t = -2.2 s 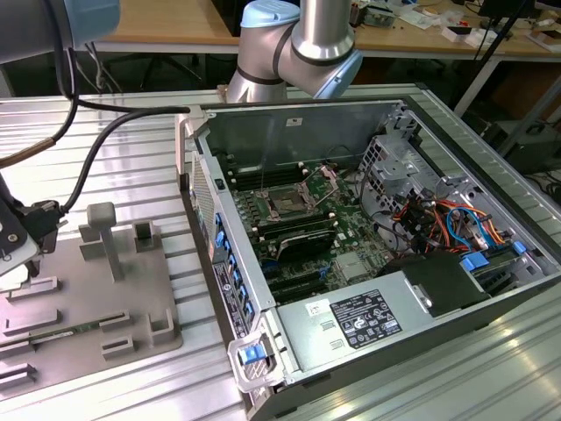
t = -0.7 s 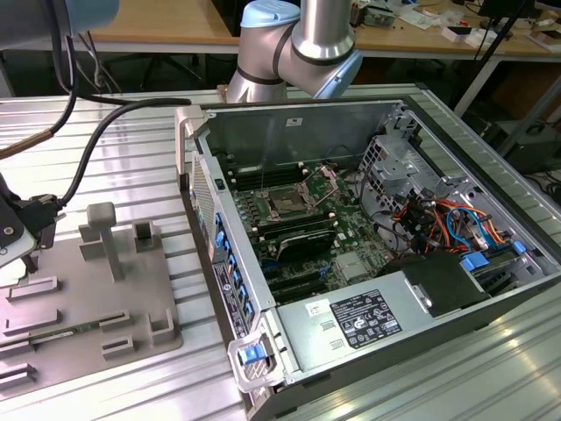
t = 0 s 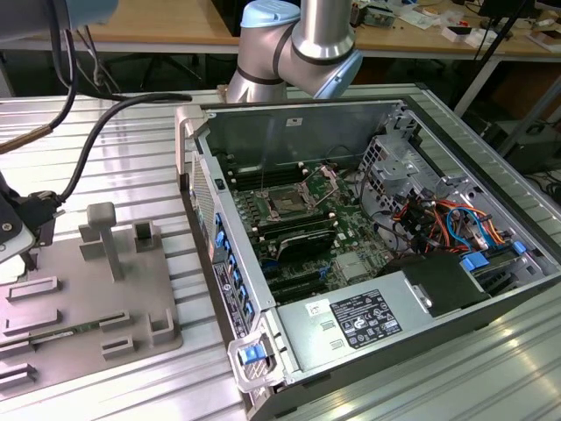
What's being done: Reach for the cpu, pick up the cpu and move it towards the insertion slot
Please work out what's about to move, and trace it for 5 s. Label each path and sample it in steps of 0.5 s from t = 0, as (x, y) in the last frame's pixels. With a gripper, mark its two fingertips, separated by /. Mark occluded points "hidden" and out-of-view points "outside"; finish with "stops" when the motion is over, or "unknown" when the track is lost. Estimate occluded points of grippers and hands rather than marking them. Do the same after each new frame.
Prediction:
square silver CPU chip: (3, 270) (2, 267) (1, 263) (0, 258) (0, 253) (0, 250) (0, 245) (0, 240) (0, 235) (0, 231) hidden
gripper: (31, 266)/outside (30, 263)/outside (28, 260)/outside (25, 256)/outside (23, 252)/outside (21, 248)/outside (19, 245)/outside (17, 242)/outside (14, 236)/outside (12, 233)/outside (10, 229)/outside

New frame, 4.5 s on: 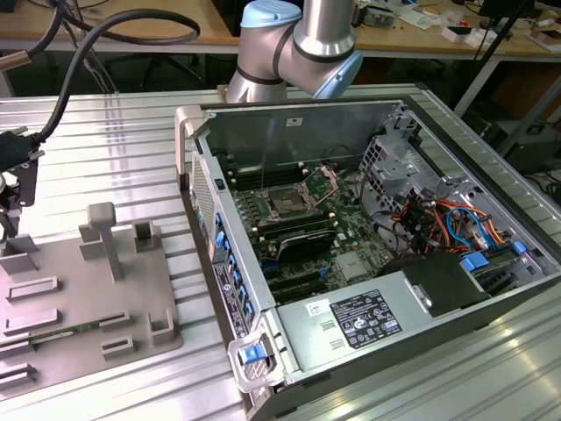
square silver CPU chip: (0, 231) hidden hidden hidden hidden hidden hidden hidden hidden hidden (0, 196)
gripper: (12, 233)/outside (10, 229)/outside (7, 225)/outside (4, 220)/outside outside outside outside outside outside outside (9, 196)/outside

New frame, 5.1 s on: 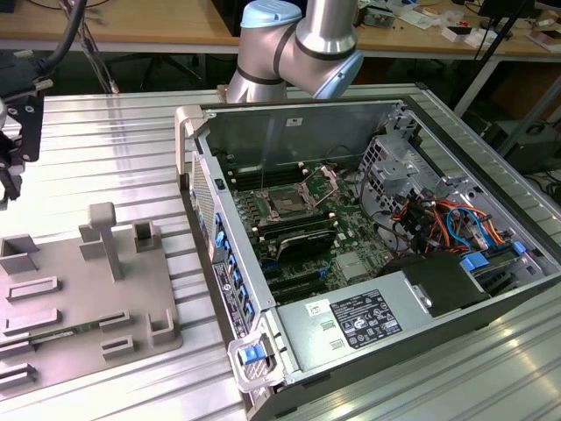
square silver CPU chip: (0, 196) (0, 194) (0, 193) (0, 192) (0, 191) (1, 189) (6, 188) (13, 188) (18, 187) (24, 187) (29, 186)
gripper: (11, 196)/outside (16, 195)/outside (17, 195)/outside (21, 195)/outside (27, 194)/outside (35, 193)/outside (41, 192)/outside (48, 191)/outside (53, 190)/outside (57, 190)/outside (63, 189)/(5, 195)

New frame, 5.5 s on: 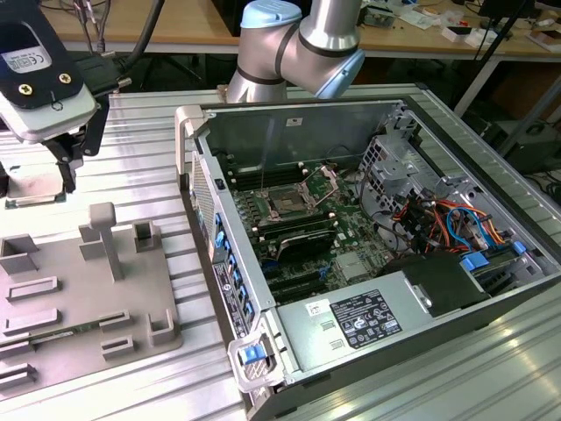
square silver CPU chip: (34, 186) (39, 186) (43, 185) (50, 184) (57, 183) (63, 182) (70, 181) (78, 180) (86, 179) (96, 178) (104, 177)
gripper: (67, 189)/(10, 195) (71, 188)/(14, 194) (75, 188)/(19, 193) (80, 187)/(25, 193) (88, 186)/(33, 192) (93, 185)/(39, 191) (99, 185)/(45, 190) (106, 184)/(52, 189) (114, 183)/(62, 188) (124, 181)/(73, 187) (130, 181)/(80, 186)

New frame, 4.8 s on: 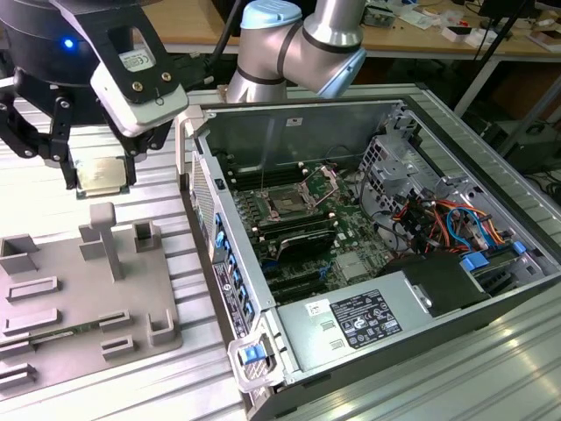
square silver CPU chip: (102, 177) (108, 176) (114, 175) (120, 174) (127, 174) (134, 173) (141, 173) (147, 172) (153, 171) (160, 170) (168, 169)
gripper: (128, 181)/(77, 186) (133, 180)/(83, 185) (139, 179)/(90, 184) (145, 179)/(96, 184) (153, 178)/(105, 183) (158, 177)/(110, 182) (164, 176)/(116, 181) (170, 175)/(123, 180) (175, 175)/(129, 179) (181, 174)/(136, 179) (188, 173)/(144, 178)

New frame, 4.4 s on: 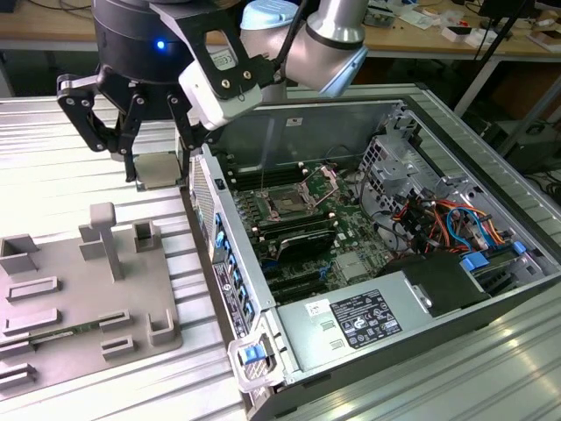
square silver CPU chip: (159, 170) (166, 169) (173, 169) (181, 168) (188, 167) (195, 166) (200, 166) (203, 165) stops
gripper: (180, 174)/(135, 179) (186, 173)/(141, 178) (193, 173)/(148, 177) (200, 172)/(157, 176) (206, 171)/(163, 175) (213, 170)/(171, 174) (221, 169)/(179, 173) stops

